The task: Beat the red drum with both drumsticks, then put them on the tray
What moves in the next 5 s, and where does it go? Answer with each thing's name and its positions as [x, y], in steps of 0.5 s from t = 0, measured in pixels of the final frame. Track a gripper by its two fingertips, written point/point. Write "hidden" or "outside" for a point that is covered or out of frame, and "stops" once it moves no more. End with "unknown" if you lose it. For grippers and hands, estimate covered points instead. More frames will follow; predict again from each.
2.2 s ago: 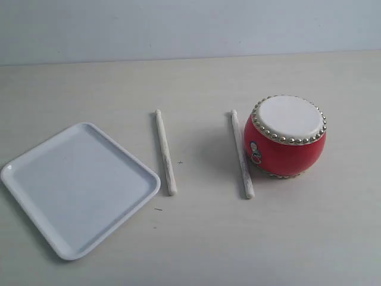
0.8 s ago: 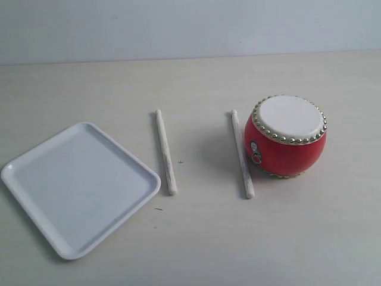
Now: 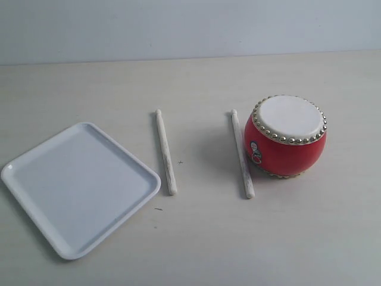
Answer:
robot's left gripper: outside outside outside outside [2, 153]/[2, 153] [6, 143]/[6, 143] [9, 141]/[9, 141] stops
robot's right gripper: outside outside outside [361, 116]/[361, 116] [286, 170]/[286, 170] [242, 163]/[242, 163] [250, 205]/[257, 204] [245, 195]/[259, 193] [243, 196]/[265, 192] [239, 193]/[260, 190] [238, 186]/[259, 184]

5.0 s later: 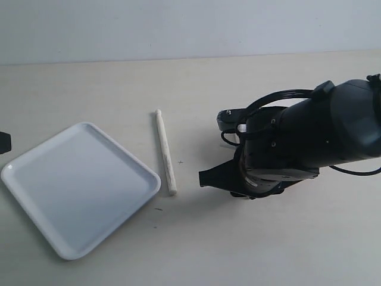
white drumstick: [242, 154] [242, 154] [242, 154] [242, 154] [240, 147] [231, 122] [285, 102] [349, 89] [347, 81] [323, 69] [318, 72]
robot's left gripper: [10, 142]/[10, 142] [10, 142]/[10, 142] [10, 142]/[10, 142] [10, 142]/[10, 142] [10, 142]/[10, 142] [9, 140]/[9, 140] [33, 127]/[33, 127] [121, 134]/[121, 134] [140, 85]/[140, 85] [177, 168]/[200, 163] [171, 180]/[191, 176]
robot's right gripper: [238, 186]/[259, 184] [238, 185]/[259, 183] [236, 192]/[257, 190] [239, 190]/[251, 190] [239, 186]/[250, 185] [234, 161]/[245, 159] [285, 128]/[298, 125] [363, 144]/[379, 143] [379, 136]/outside [353, 123]/[367, 115] [350, 126]/[363, 117]

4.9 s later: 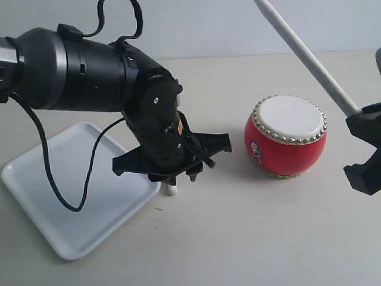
white drumstick: [318, 72] [317, 71] [317, 71] [317, 71] [317, 71] [325, 78] [338, 89] [351, 100] [364, 134] [380, 133] [344, 163]
white drumstick: [166, 152] [166, 152] [166, 152] [166, 152] [166, 152] [167, 139] [171, 116] [174, 94] [179, 107] [246, 110] [248, 121]
robot's left gripper: [177, 182]/[199, 178] [164, 170]/[184, 166] [168, 171]/[187, 167] [168, 173]/[187, 169] [168, 181]/[187, 177] [173, 180]/[183, 178] [174, 131]/[186, 131] [152, 147]/[165, 151] [143, 162]/[155, 169] [212, 151]/[223, 158] [216, 162]/[228, 169]
robot's right gripper: [350, 125]/[363, 117] [351, 126]/[364, 118] [351, 126]/[364, 118] [351, 126]/[364, 117] [350, 126]/[363, 117] [350, 126]/[363, 117] outside outside outside outside [380, 221]/outside

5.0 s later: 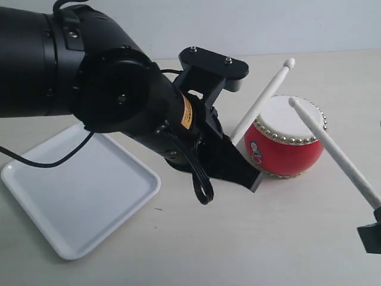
white drumstick: [344, 163] [341, 178] [366, 134] [356, 147] [364, 106] [377, 65] [371, 68] [370, 70] [373, 87] [340, 161] [345, 127]
white drumstick: [248, 121] [240, 118] [225, 150] [229, 113] [228, 137] [221, 170] [219, 158] [217, 154] [215, 168] [212, 129] [197, 127]
robot's left gripper: [216, 162]/[228, 169] [208, 158]/[218, 166] [191, 169]/[200, 178] [192, 135]/[201, 145] [186, 173]/[194, 183] [187, 194]/[193, 205] [168, 165]/[176, 176] [177, 190]/[184, 201] [176, 192]/[182, 203] [174, 168]/[182, 179] [196, 167]/[202, 176]
robot's right gripper: [380, 221]/outside [375, 235]/outside outside outside outside outside [380, 229]/outside outside outside outside outside

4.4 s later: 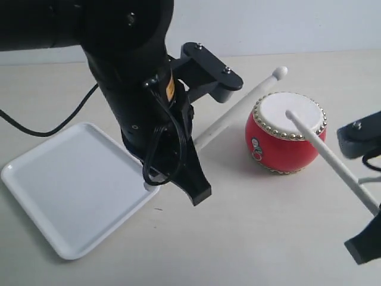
white drumstick: [339, 168] [344, 134] [349, 99] [353, 71] hidden hidden [194, 125] [117, 146] [108, 153] [110, 151] [113, 156]
white drumstick: [215, 129] [200, 127] [185, 125] [183, 126] [229, 142] [147, 115] [26, 99] hidden hidden hidden hidden
robot's left gripper: [167, 164]/[175, 175] [200, 164]/[206, 173] [156, 123]/[163, 132] [145, 168]/[151, 177] [199, 176]/[204, 185] [139, 132]/[147, 140] outside/[9, 194] outside outside stops
robot's right gripper: outside outside outside outside outside outside [208, 188]/[218, 180] [145, 168]/[152, 161] [138, 179]/[145, 172] [142, 182]/[150, 176] [144, 189]/[151, 183]

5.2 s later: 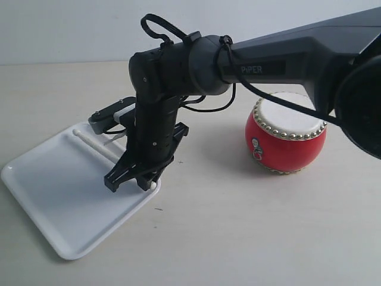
white drumstick: hidden hidden hidden [6, 166] [20, 162] [21, 162] [22, 162] [57, 157] [93, 153] [109, 151] [97, 152]
robot's left gripper: outside outside outside [31, 192]/[40, 187] [43, 195]/[51, 191] [43, 194]/[51, 191] [43, 194]/[51, 191] [39, 196]/[63, 188] [27, 161]/[27, 161] outside outside
robot's right gripper: [143, 188]/[150, 182] [142, 190]/[151, 183] [138, 184]/[154, 172] [44, 109]/[70, 100] outside/[33, 112] outside/[22, 132] outside/[15, 140] [27, 126]/[38, 123] [133, 144]/[140, 140] [88, 170]/[96, 163] [93, 165]/[101, 159]

